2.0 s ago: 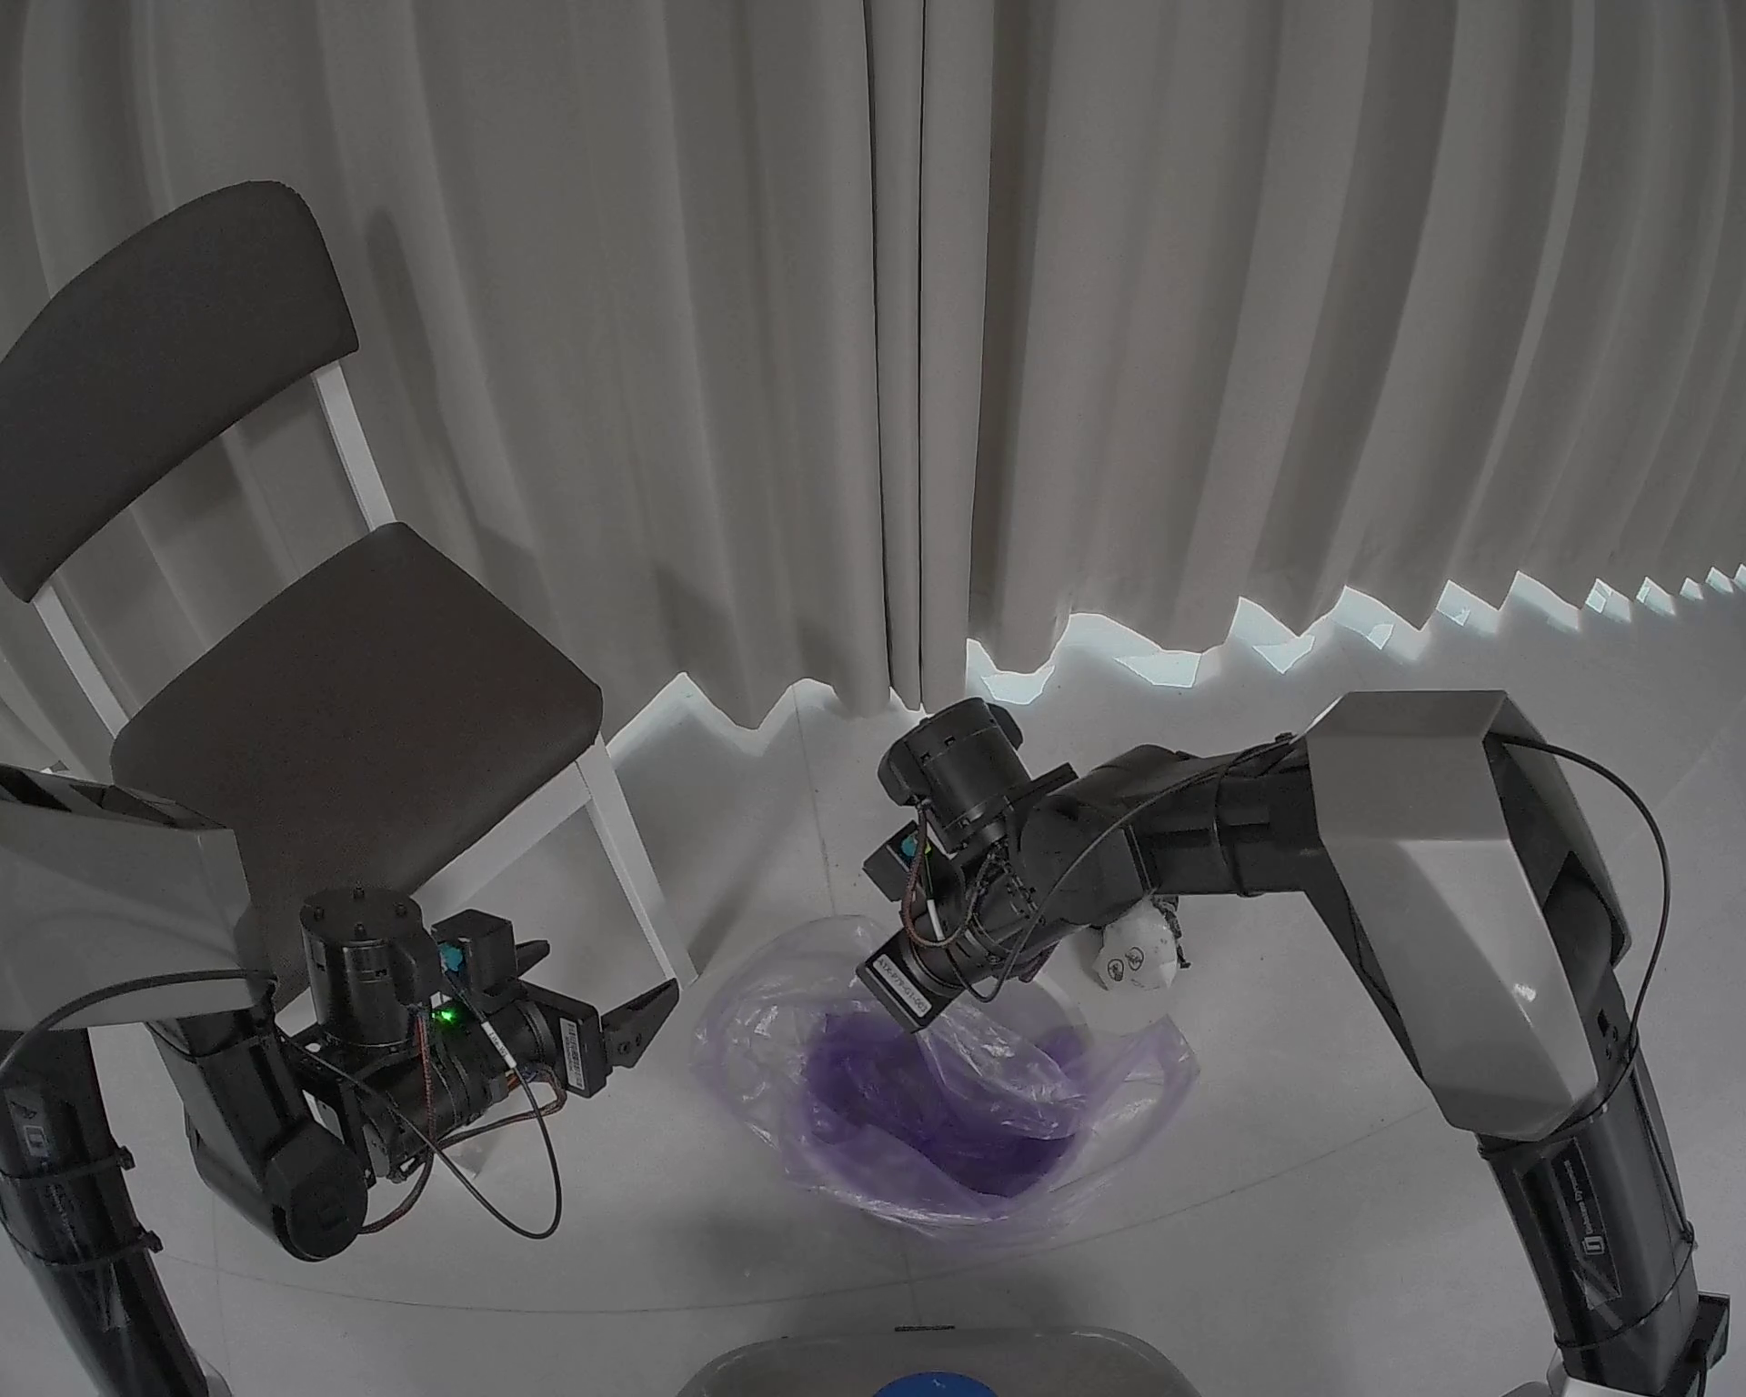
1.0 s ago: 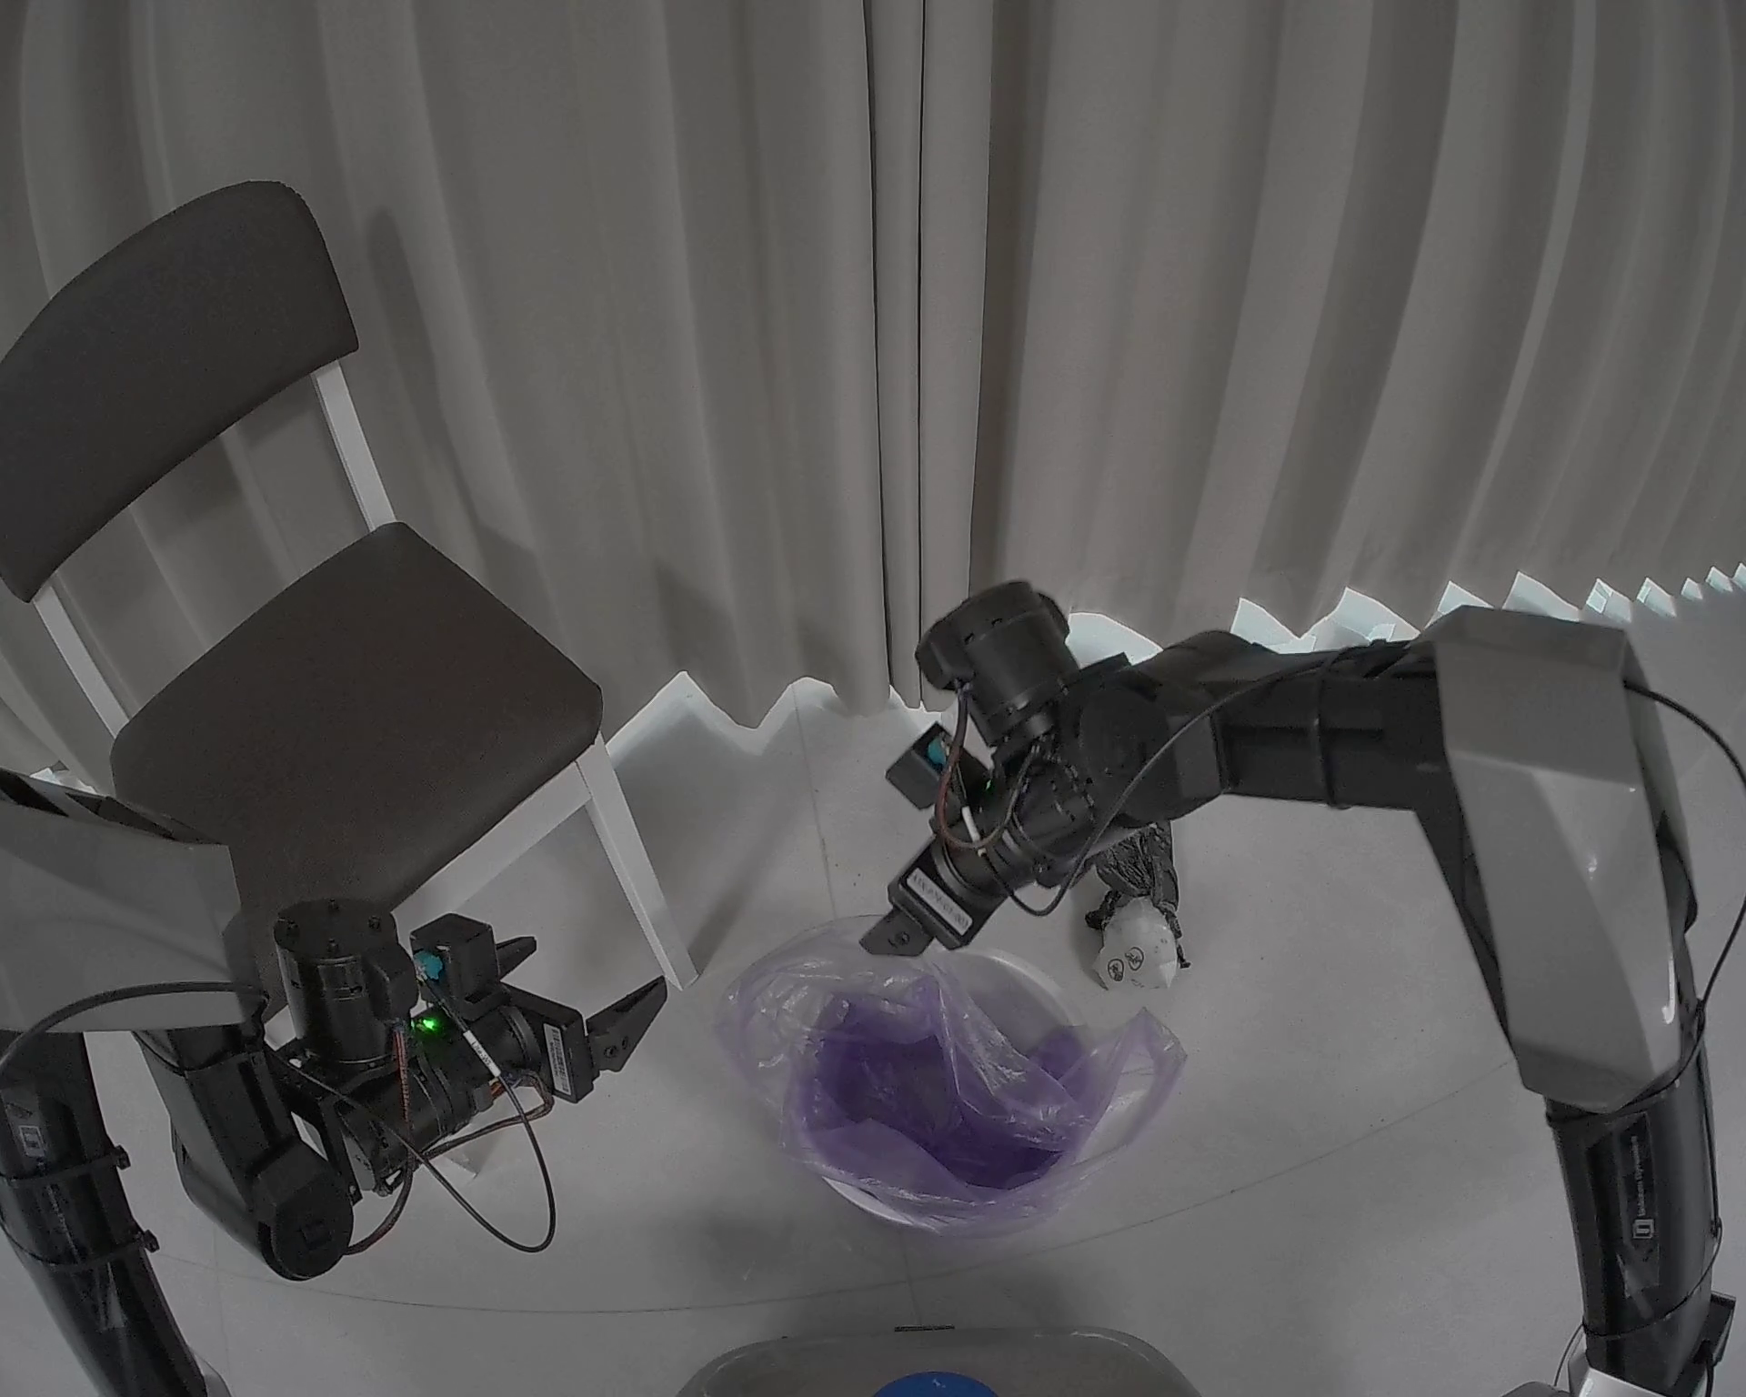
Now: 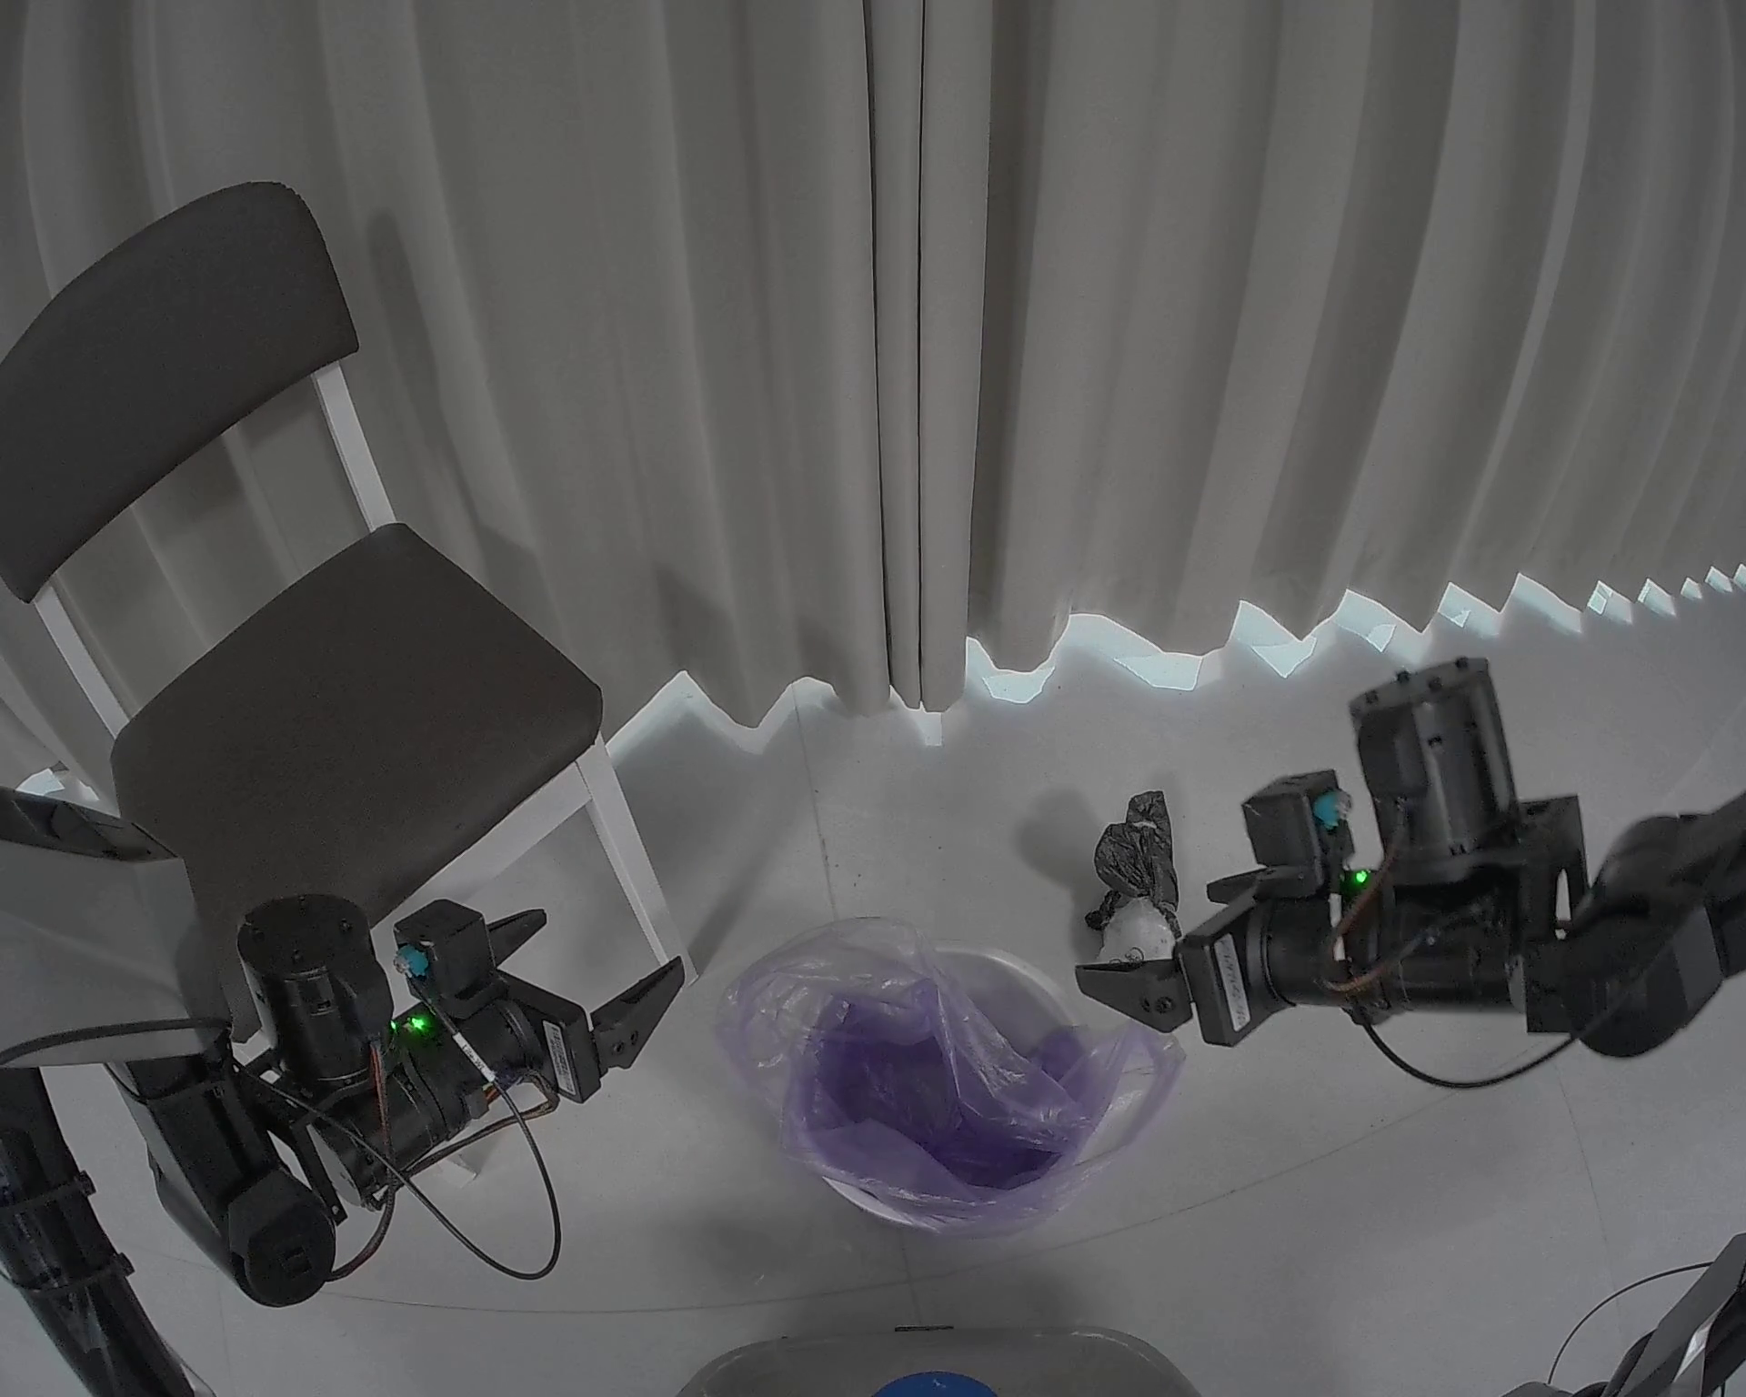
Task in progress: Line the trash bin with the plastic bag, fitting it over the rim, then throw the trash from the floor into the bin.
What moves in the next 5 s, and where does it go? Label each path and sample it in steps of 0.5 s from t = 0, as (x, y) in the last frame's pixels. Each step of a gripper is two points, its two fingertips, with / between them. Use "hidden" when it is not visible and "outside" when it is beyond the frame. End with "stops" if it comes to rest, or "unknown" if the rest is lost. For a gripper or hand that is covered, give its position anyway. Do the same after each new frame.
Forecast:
purple plastic bag: (944, 1078) (941, 1094) (941, 1115) (941, 1119) (944, 1113) (947, 1106) (956, 1091) (968, 1066) (964, 1063) (954, 1076) (952, 1078)
robot's left gripper: (548, 924)/(680, 976) (553, 909)/(691, 960) (574, 915)/(713, 969) (570, 922)/(709, 976) (569, 929)/(708, 983) (566, 934)/(705, 989) (567, 932)/(705, 987) (566, 934)/(705, 988) (566, 937)/(705, 992) (584, 927)/(723, 984) (638, 929)/(776, 990)
robot's right gripper: (1093, 980)/(1220, 906) (1030, 1091)/(1154, 1016) (957, 1104)/(1071, 1022) (916, 1092)/(1020, 1013) (919, 1103)/(1017, 1031) (961, 1054)/(966, 1051) (978, 970)/(983, 966) (995, 857)/(1000, 853) (943, 875)/(1036, 798) (921, 857)/(1029, 810) (1005, 981)/(1106, 917)

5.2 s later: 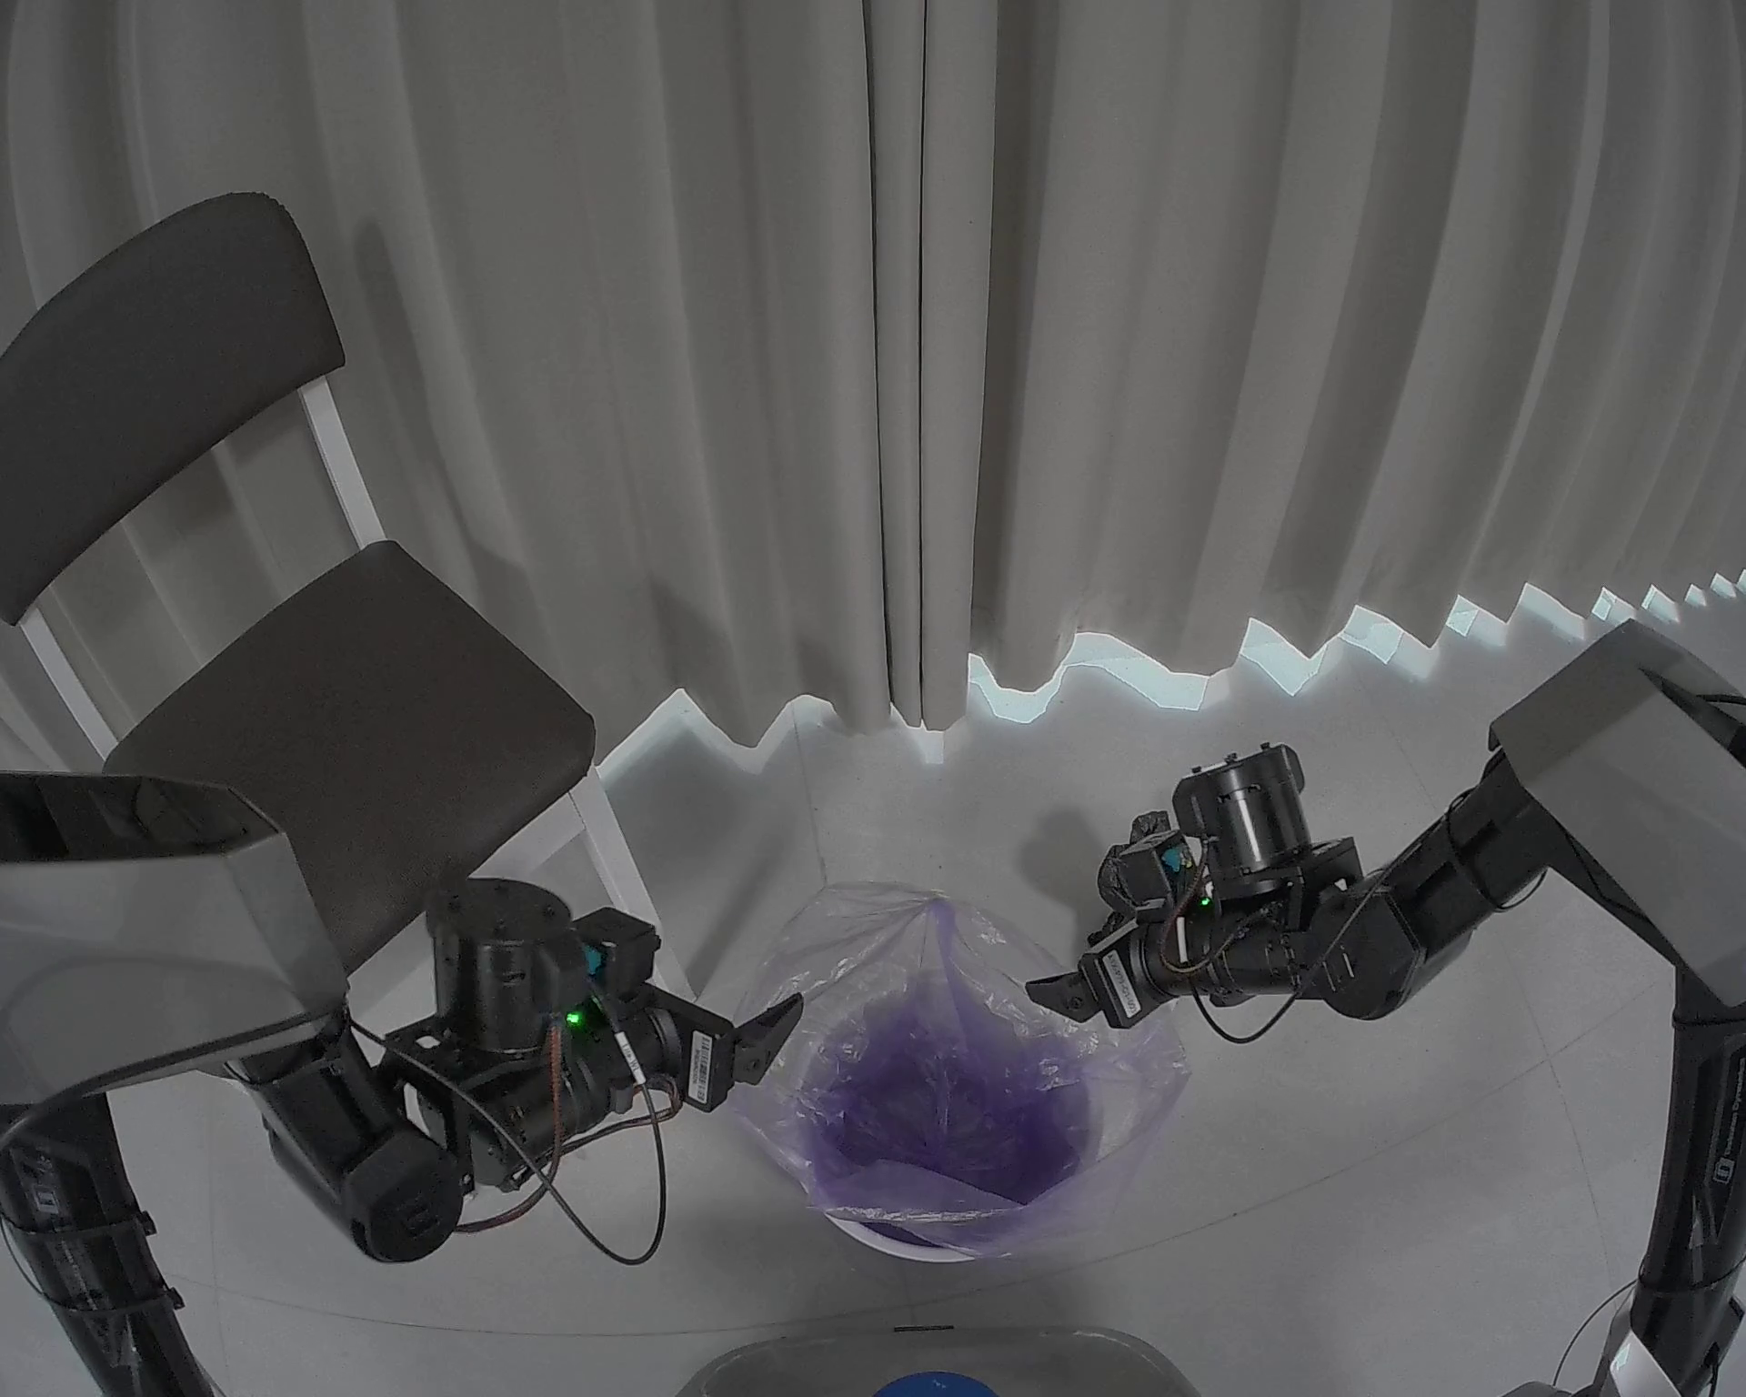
robot's left gripper: (669, 952)/(802, 1013) (778, 890)/(907, 949) (780, 899)/(899, 958) (753, 895)/(867, 946) (739, 897)/(849, 942) (728, 930)/(834, 973) (725, 949)/(830, 993) (703, 940)/(811, 984) (686, 918)/(803, 962) (673, 862)/(802, 910) (683, 879)/(812, 930)
robot's right gripper: (1043, 991)/(1144, 927) (1083, 1017)/(1183, 954) (1051, 1019)/(1148, 959) (1053, 990)/(1148, 936) (1059, 984)/(1152, 932) (1064, 1010)/(1155, 958) (1066, 1016)/(1156, 965) (1087, 1004)/(1178, 956) (1111, 985)/(1203, 936) (1119, 975)/(1213, 926) (1122, 963)/(1217, 914)

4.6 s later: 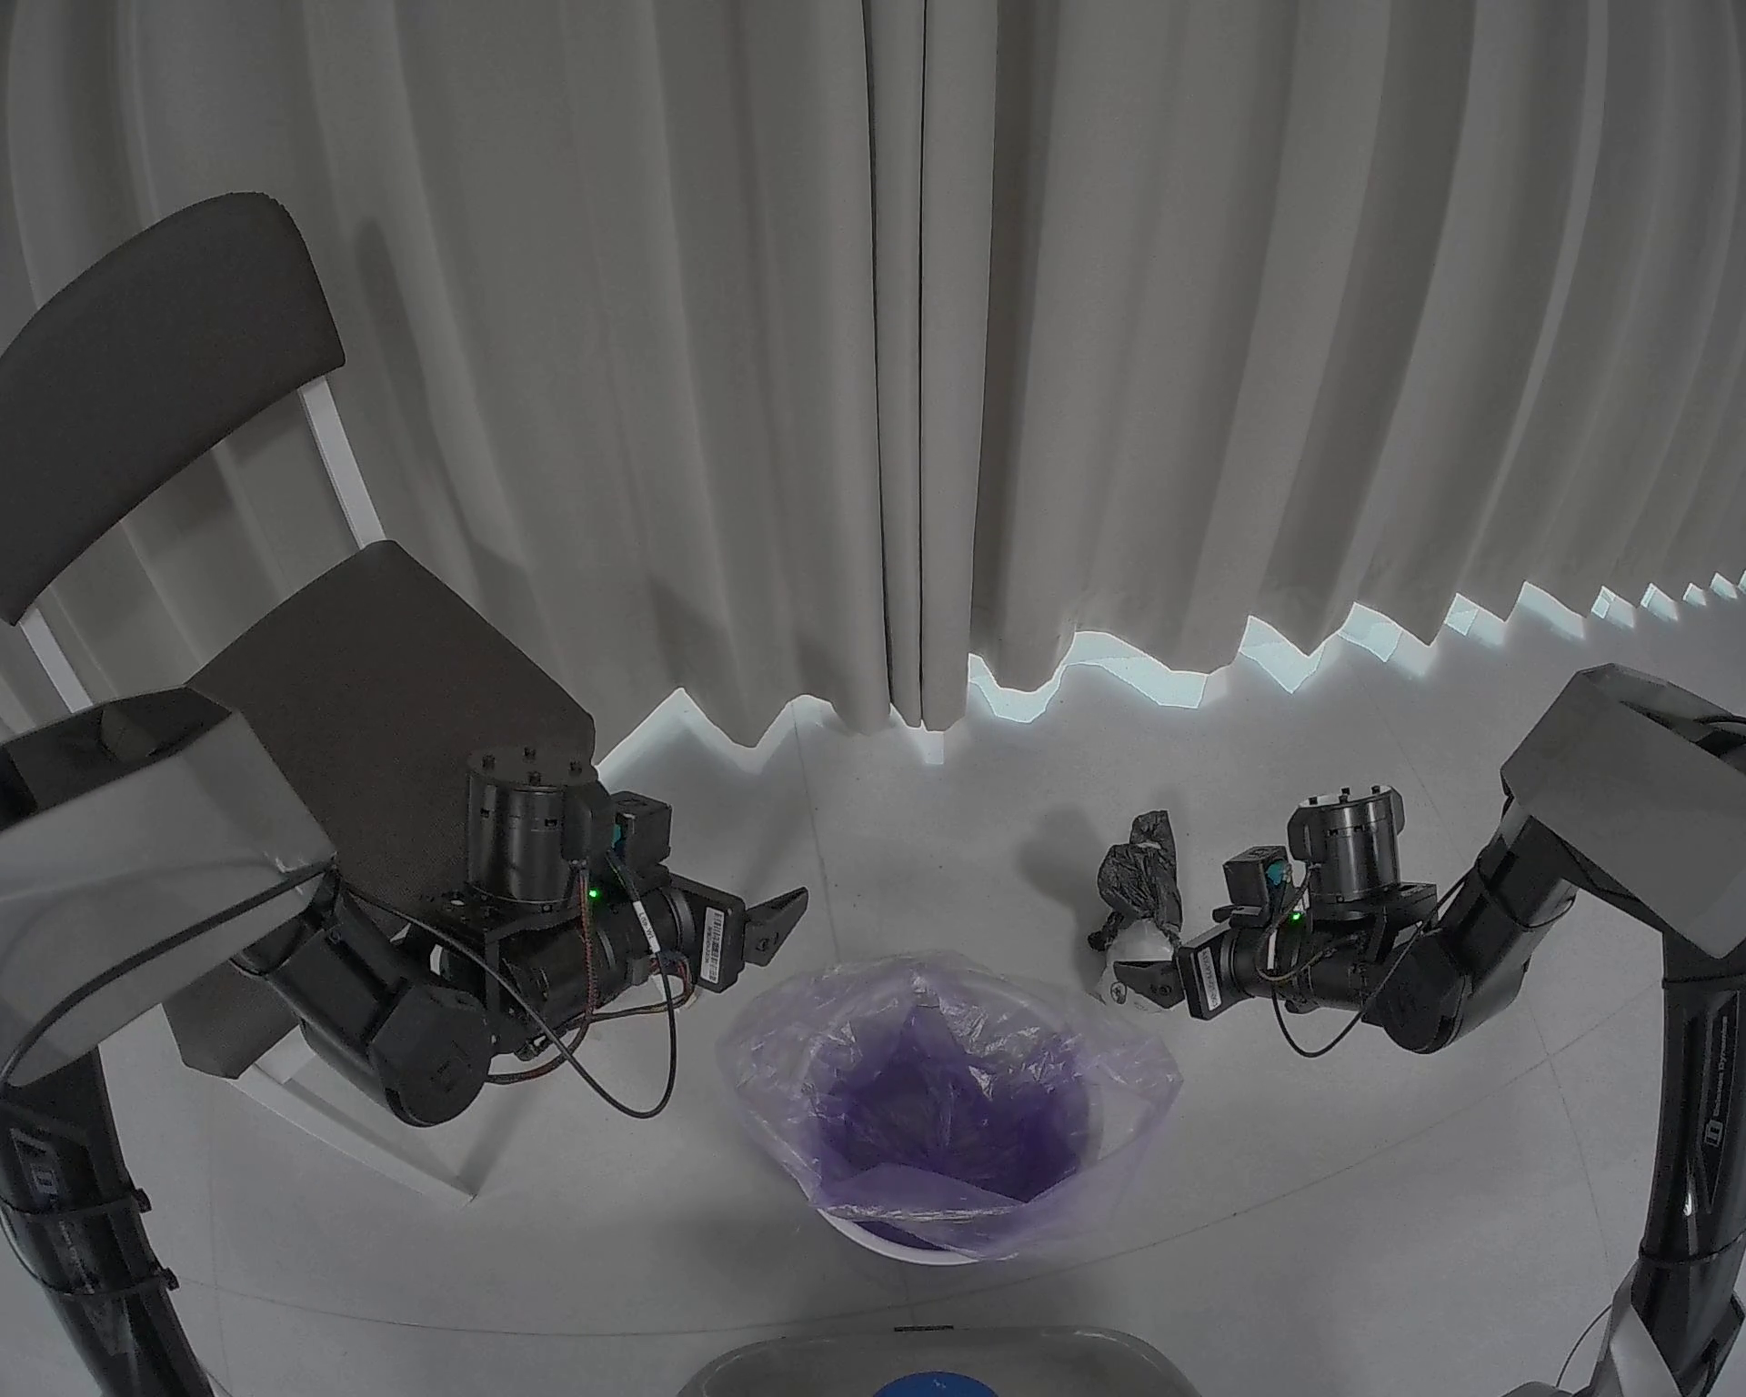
purple plastic bag: (949, 1102) (949, 1059) (944, 1037) (944, 1037) (944, 1037) (947, 1037) (950, 1033) (948, 1029) (942, 1029) (946, 1028) (942, 1010)
robot's left gripper: (672, 857)/(802, 907) (682, 895)/(810, 947) (682, 940)/(802, 985) (667, 987)/(780, 1028) (669, 1013)/(776, 1051) (672, 1000)/(779, 1037) (673, 988)/(780, 1025) (664, 981)/(771, 1019) (647, 991)/(754, 1033) (644, 953)/(756, 991) (637, 925)/(752, 960)
robot's right gripper: (1121, 969)/(1215, 921) (1117, 973)/(1212, 923) (1097, 1011)/(1190, 961) (1103, 1057)/(1194, 1006) (1107, 1050)/(1197, 1002) (1120, 1010)/(1209, 967) (1115, 983)/(1202, 940) (1080, 966)/(1166, 921) (1095, 995)/(1177, 946) (1138, 969)/(1223, 920) (1118, 965)/(1206, 912)

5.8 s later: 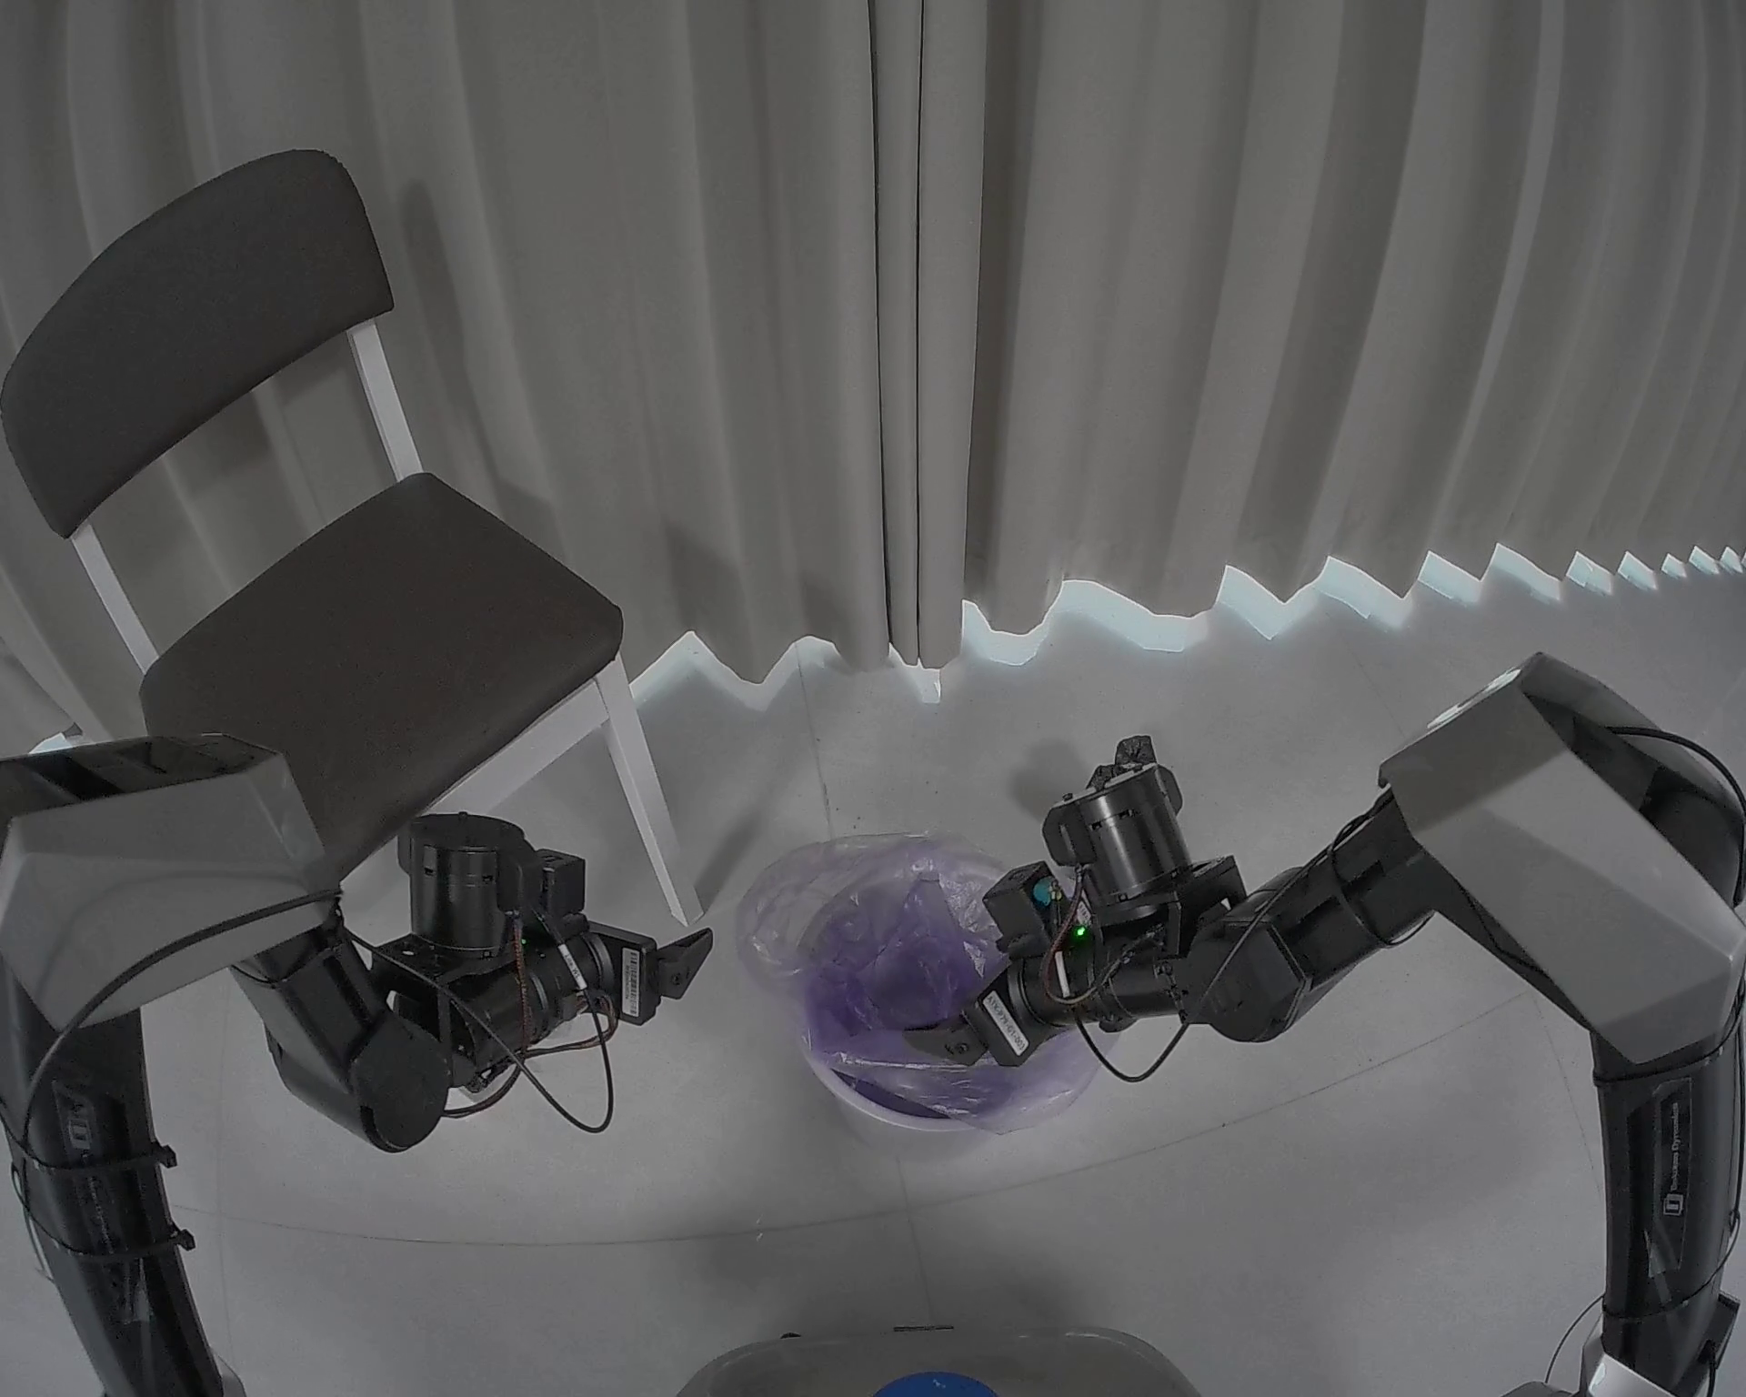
purple plastic bag: (936, 980) (936, 981) (936, 985) (936, 995) (936, 1004) (938, 1012) stops
robot's left gripper: (581, 910)/(702, 944) (549, 901)/(672, 934) (547, 902)/(670, 935) (551, 900)/(674, 934) (550, 902)/(674, 936) (547, 906)/(669, 939) (561, 920)/(683, 956) (600, 935)/(722, 976) (648, 949)/(768, 992) (666, 932)/(780, 969) (663, 915)/(773, 946)
robot's right gripper: (908, 1045)/(997, 962) (896, 1112)/(979, 1026) (935, 1093)/(939, 1089) (905, 1108)/(909, 1104) (887, 1116)/(890, 1111) (923, 1119)/(926, 1114) (897, 1168)/(901, 1163) (874, 1212)/(941, 1126) (999, 1143)/(1086, 1051) (1116, 1019)/(1208, 961) (1115, 956)/(1204, 913)

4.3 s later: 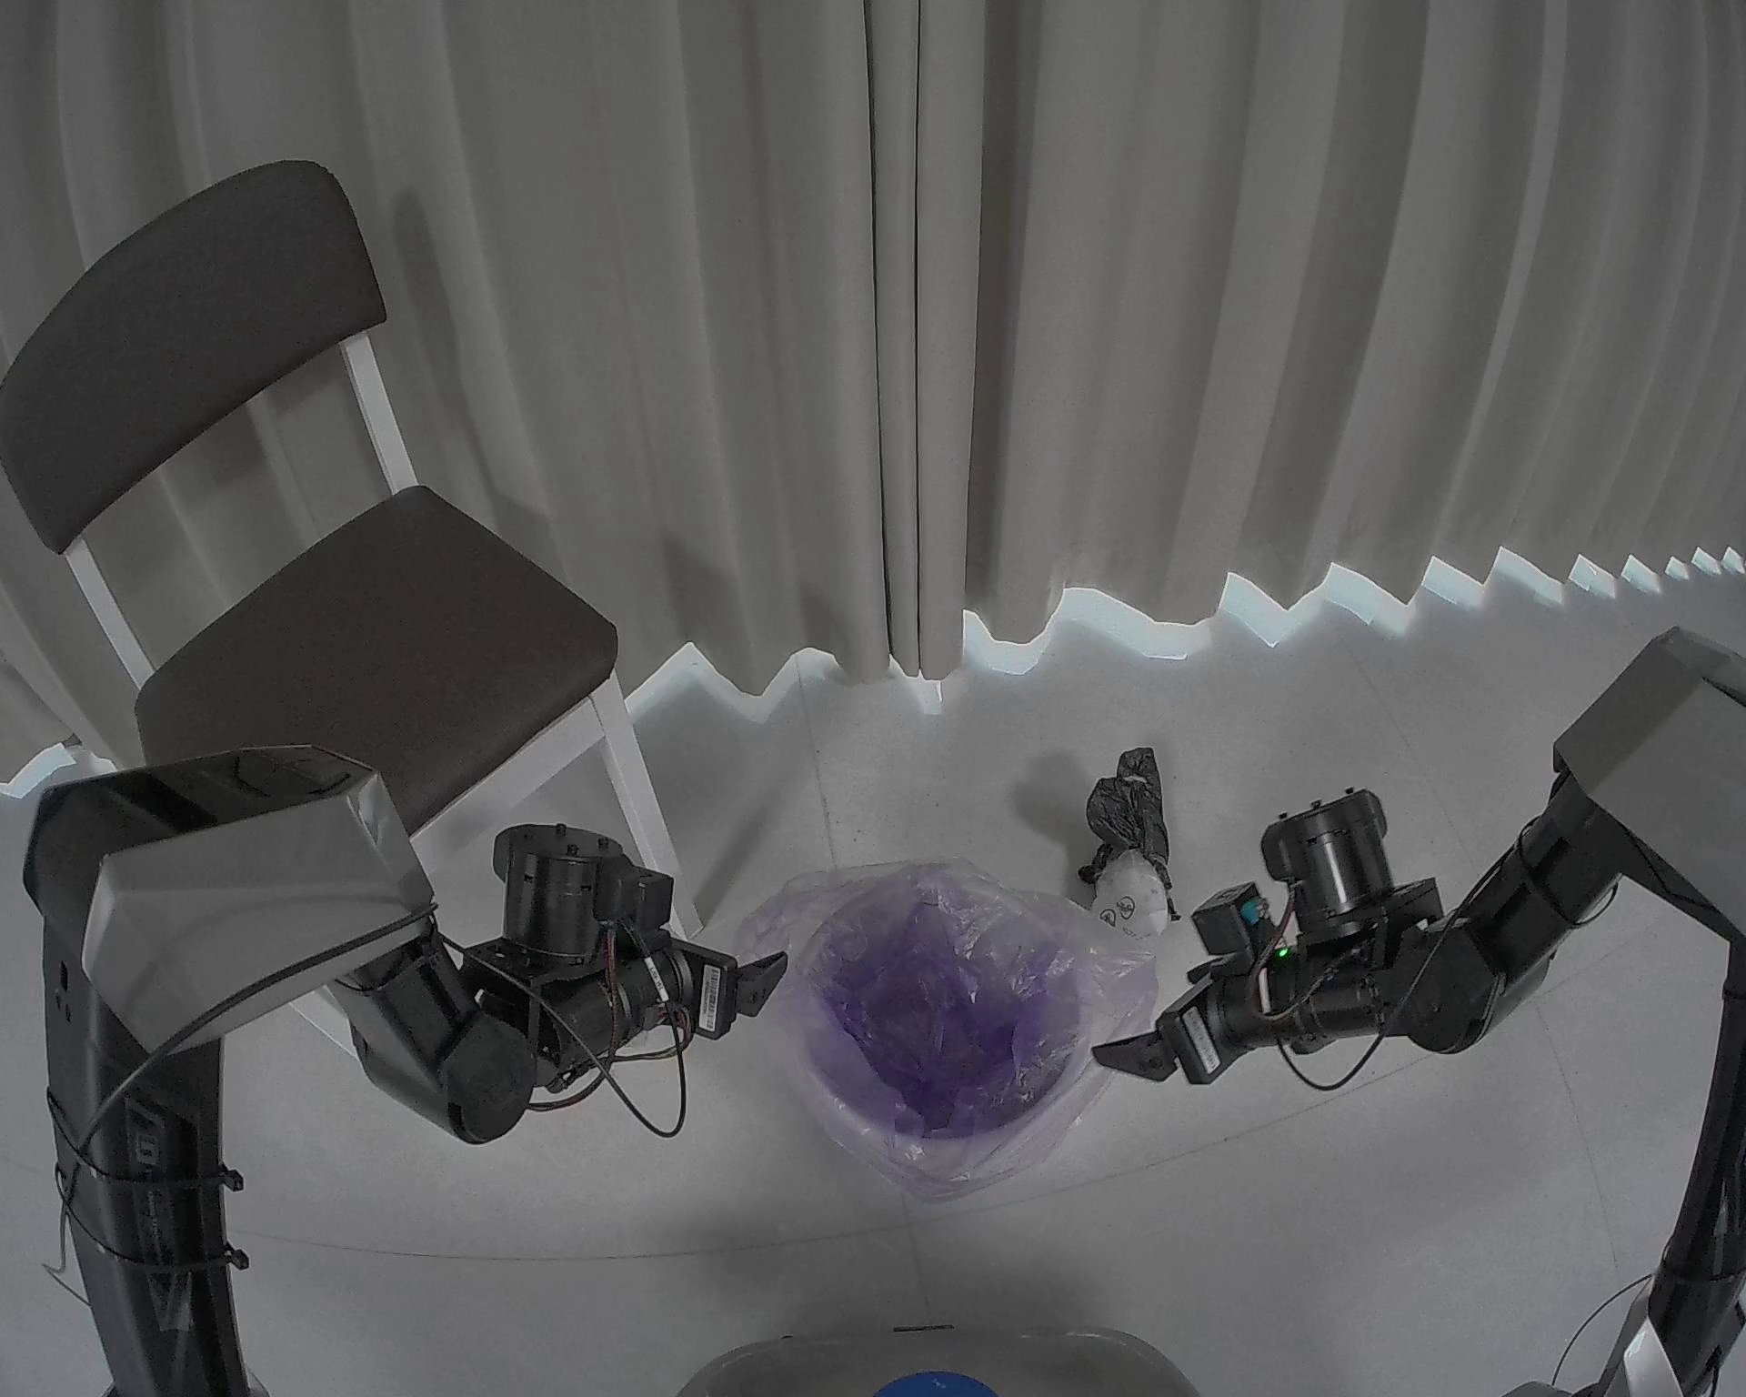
robot's left gripper: (663, 925)/(781, 964) (666, 920)/(778, 953) (655, 917)/(764, 947) (657, 930)/(763, 959) (653, 962)/(758, 996) (677, 975)/(778, 1015) (698, 964)/(799, 1005) (686, 956)/(788, 995) (675, 950)/(778, 988) (658, 931)/(767, 967) (669, 904)/(788, 938)
robot's right gripper: (1109, 1045)/(1201, 978) (1111, 985)/(1202, 937) (1118, 950)/(1205, 910) (1102, 945)/(1187, 907) (1086, 979)/(1170, 938) (1085, 969)/(1169, 928) (1086, 966)/(1170, 925) (1080, 972)/(1162, 933) (1097, 982)/(1179, 942) (1128, 959)/(1212, 919) (1105, 948)/(1195, 906)

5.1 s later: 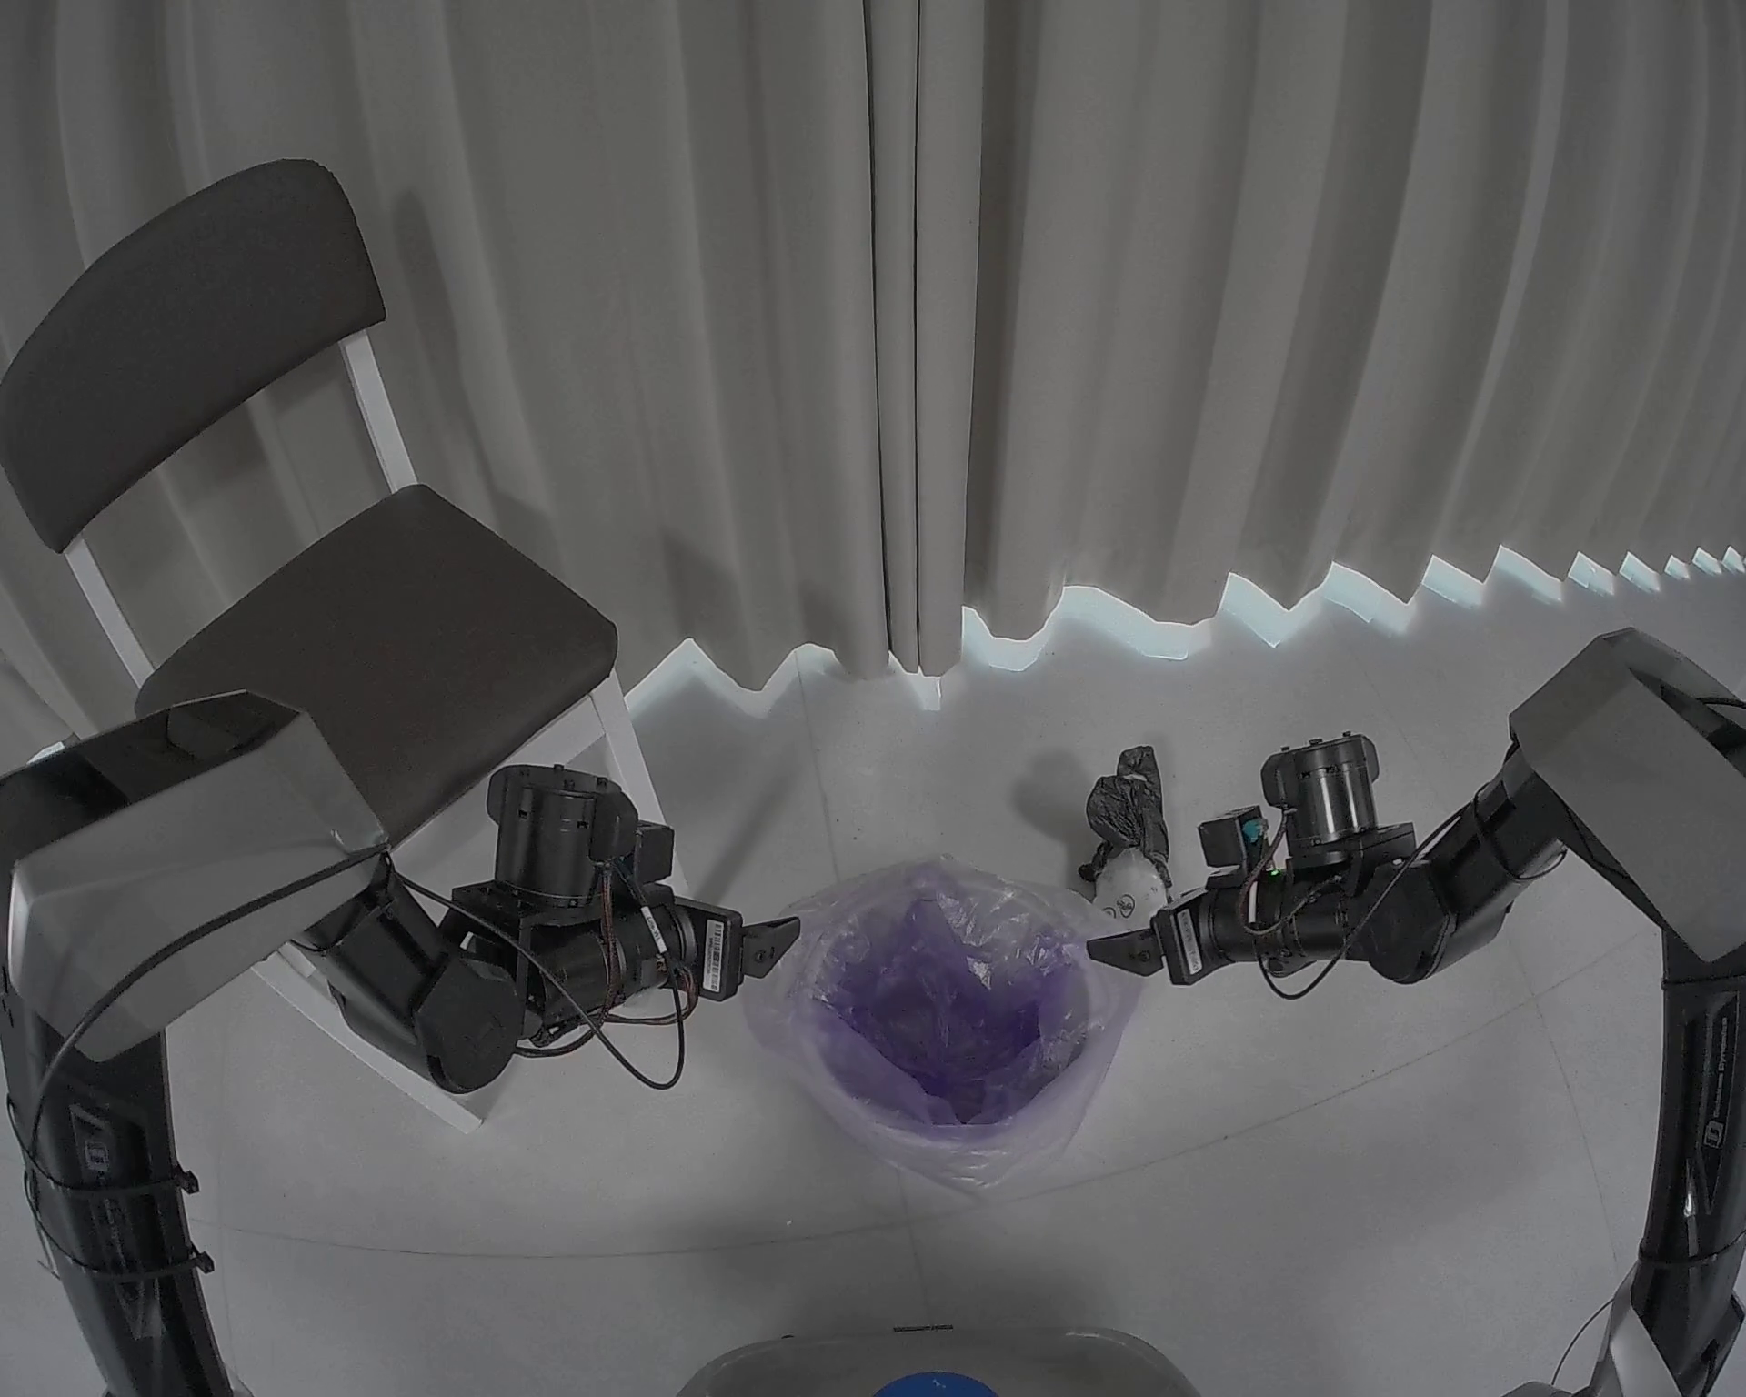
robot's left gripper: (675, 895)/(797, 929) (637, 844)/(771, 875) (597, 838)/(738, 869) (589, 838)/(730, 868) (591, 841)/(732, 873) (604, 860)/(745, 895) (625, 880)/(767, 921) (656, 894)/(798, 936) (679, 906)/(823, 951) (715, 970)/(850, 1022) (797, 989)/(923, 1043)
robot's right gripper: (1076, 957)/(1168, 912) (930, 1032)/(1028, 963) (908, 1114)/(999, 1041) (929, 1137)/(965, 1106) (925, 1183)/(929, 1179) (897, 1220)/(948, 1161) (905, 1191)/(992, 1097) (988, 1074)/(1091, 998) (1016, 1109)/(1112, 1034) (1031, 1132)/(1124, 1055) (1020, 1150)/(1110, 1072)

